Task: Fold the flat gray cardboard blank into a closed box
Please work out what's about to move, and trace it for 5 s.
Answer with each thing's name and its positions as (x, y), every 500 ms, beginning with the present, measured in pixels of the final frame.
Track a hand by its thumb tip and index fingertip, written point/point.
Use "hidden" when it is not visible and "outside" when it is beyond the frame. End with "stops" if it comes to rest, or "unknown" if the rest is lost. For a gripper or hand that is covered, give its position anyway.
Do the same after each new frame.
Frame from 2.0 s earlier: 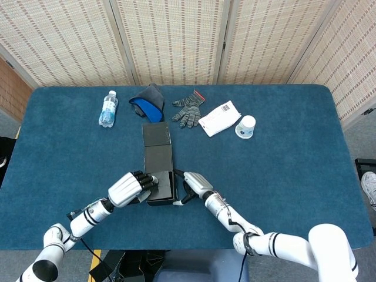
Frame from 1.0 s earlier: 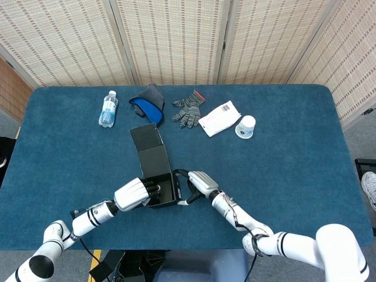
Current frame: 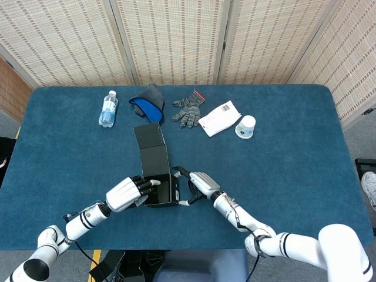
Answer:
dark gray cardboard box: (156, 166) (152, 166) (148, 166) (148, 166) (163, 163) (166, 163) stops
left robot hand: (147, 196)/(160, 183) (150, 197)/(163, 184) (152, 198)/(164, 183) (148, 200)/(163, 178) (146, 193)/(159, 166) (130, 187)/(132, 152) (122, 201)/(121, 160) (135, 202)/(137, 164) (145, 202)/(148, 165) (150, 201)/(153, 165) (152, 201)/(154, 167)
right robot hand: (179, 202)/(174, 175) (191, 193)/(189, 161) (202, 186)/(201, 151) (204, 189)/(203, 157) (208, 196)/(206, 164) (212, 195)/(211, 164) (223, 182)/(223, 149) (227, 181)/(227, 148) (230, 180)/(231, 147) (232, 180)/(234, 148) (234, 179)/(236, 148)

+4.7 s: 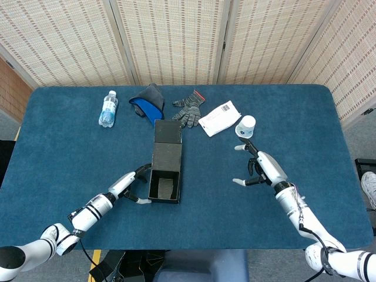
dark gray cardboard box: (166, 162) (167, 161) (165, 160) (158, 156) (158, 159) (160, 164) (157, 178) (157, 192) (159, 193) (163, 191) (162, 189)
left robot hand: (151, 201)/(153, 165) (153, 201)/(154, 168) (153, 201)/(153, 169) (147, 199)/(146, 166) (145, 203)/(145, 168) (147, 204)/(147, 170) (145, 203)/(146, 169) (142, 201)/(149, 167) (145, 200)/(150, 167) (149, 197)/(151, 166) (147, 197)/(149, 161)
right robot hand: (233, 180)/(234, 148) (234, 179)/(236, 148) (233, 181)/(235, 152) (218, 180)/(220, 152) (189, 173)/(192, 146) (165, 169)/(170, 139) (166, 181)/(157, 144) (172, 196)/(157, 153) (169, 201)/(154, 160) (170, 202)/(154, 169) (169, 203)/(152, 170)

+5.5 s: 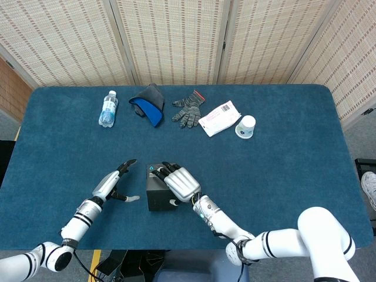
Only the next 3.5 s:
dark gray cardboard box: (162, 187) (162, 187) (162, 184) (161, 181) (161, 180) (161, 180) (163, 183) (165, 186)
left robot hand: (140, 197)/(136, 160) (134, 195)/(130, 157) (131, 194)/(128, 156) (125, 195)/(124, 157) (121, 194)/(121, 156) (120, 194)/(120, 155) (116, 193)/(115, 154) (103, 189)/(97, 149)
right robot hand: (170, 202)/(154, 170) (171, 201)/(156, 172) (172, 198)/(156, 172) (172, 196)/(156, 173) (172, 196)/(156, 173) (171, 195)/(156, 171) (178, 189)/(167, 163) (220, 176)/(215, 148)

